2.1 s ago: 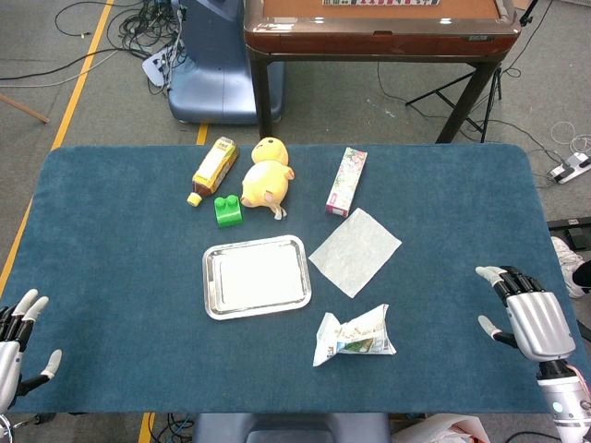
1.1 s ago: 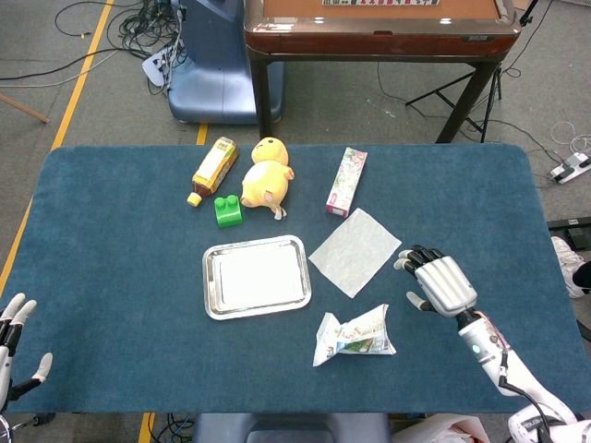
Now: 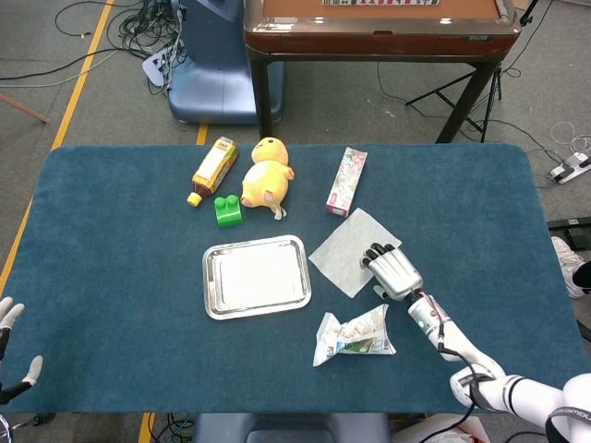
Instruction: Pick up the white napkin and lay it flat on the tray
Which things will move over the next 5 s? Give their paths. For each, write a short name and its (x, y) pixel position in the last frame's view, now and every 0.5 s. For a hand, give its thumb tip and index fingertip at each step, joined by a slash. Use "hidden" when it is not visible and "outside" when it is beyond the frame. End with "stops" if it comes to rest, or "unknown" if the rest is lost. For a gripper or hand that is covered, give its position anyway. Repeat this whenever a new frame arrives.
white napkin: (356, 252) (356, 252) (356, 252) (355, 251) (354, 248) (352, 244) (348, 239) (336, 238) (293, 249) (250, 267) (245, 271)
right robot hand: (376, 288)/(363, 265) (372, 286)/(359, 263) (370, 285)/(356, 261) (367, 283)/(354, 259) (364, 280)/(352, 257) (359, 271)/(350, 254) (353, 260)/(348, 247) (341, 253)/(338, 243) (300, 259)/(295, 247) (260, 278)/(253, 264) (258, 286)/(250, 273)

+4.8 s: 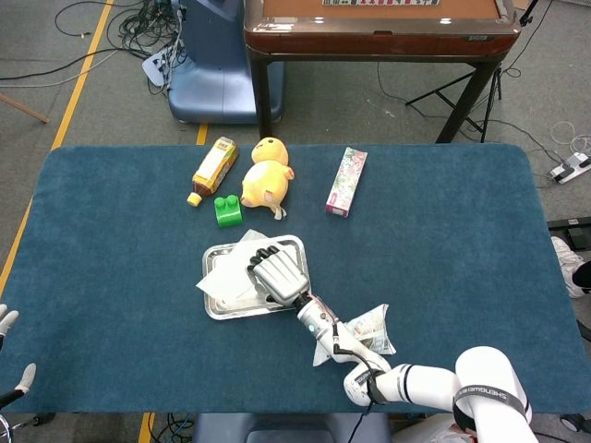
right robot hand: (258, 283)/(249, 270) (260, 291)/(252, 278) (265, 289)/(259, 276) (263, 302)/(254, 282) (271, 297)/(259, 271) (280, 282)/(264, 255) (277, 276)/(257, 252) (276, 277)/(256, 249) (278, 276)/(260, 248) (281, 278)/(262, 250) (290, 284)/(272, 252)

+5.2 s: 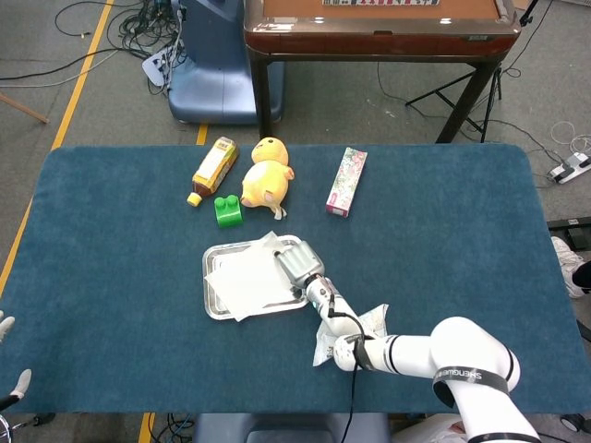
right robot hand: (294, 287)/(276, 254) (297, 290)/(281, 258) (267, 307)/(242, 280) (261, 316)/(239, 293) (267, 323)/(245, 301) (263, 325)/(241, 303) (260, 320)/(238, 296) (271, 304)/(250, 277) (289, 288)/(269, 258) (299, 288)/(280, 257) (305, 288)/(287, 257)

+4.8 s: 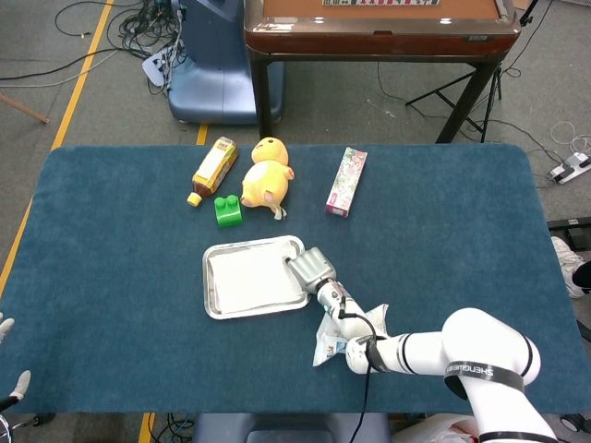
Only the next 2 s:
left robot hand: (27, 373)/(10, 321) (27, 371)/(11, 318) (29, 365)/(14, 313) (37, 357)/(23, 304) (42, 353)/(30, 300)
right robot hand: (304, 290)/(286, 260) (307, 285)/(289, 252) (337, 271)/(319, 238) (410, 263)/(395, 228) (454, 274)/(442, 234)

